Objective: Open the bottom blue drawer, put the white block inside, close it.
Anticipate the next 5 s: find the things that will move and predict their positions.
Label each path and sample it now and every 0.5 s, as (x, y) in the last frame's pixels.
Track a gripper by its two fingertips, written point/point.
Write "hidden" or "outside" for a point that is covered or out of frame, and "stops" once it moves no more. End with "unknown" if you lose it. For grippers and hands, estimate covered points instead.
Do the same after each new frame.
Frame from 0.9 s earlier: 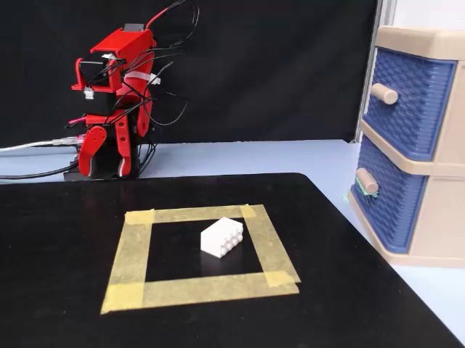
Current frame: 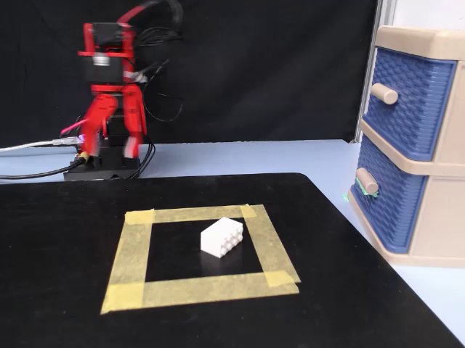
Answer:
white block: (222, 237) (222, 237) (222, 237) (222, 237) (222, 237) (222, 237) (222, 237) (222, 237) (212, 204) (270, 143) hidden
blue drawer with green-marked handle: (429, 191) (429, 191) (429, 191) (429, 191) (387, 188) (358, 186) stops
red robot gripper: (132, 157)/(88, 155) (227, 161)/(198, 177) (322, 164)/(309, 198) (371, 170)/(364, 207) (331, 173)/(321, 200) (285, 187)/(268, 200) (262, 211)/(233, 207) (243, 241)/(209, 226) (231, 221)/(196, 209) (289, 150)/(256, 155) (315, 113)/(281, 125)

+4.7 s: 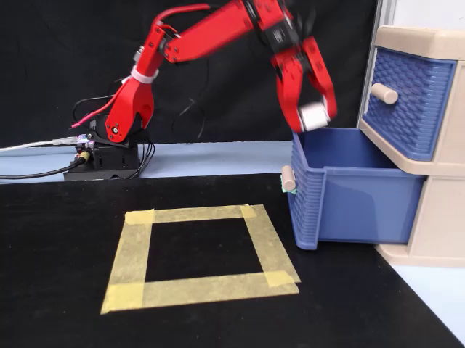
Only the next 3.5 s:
blue drawer with green-marked handle: (355, 186) (355, 186) (355, 186) (383, 188) (424, 190) stops
red robot gripper: (331, 117)/(299, 131) (305, 110)/(268, 121) (284, 123)/(242, 130) (314, 178)/(273, 184) (325, 167)/(284, 180) (226, 150)/(182, 156) (143, 144)/(99, 144) (132, 170)/(94, 170)

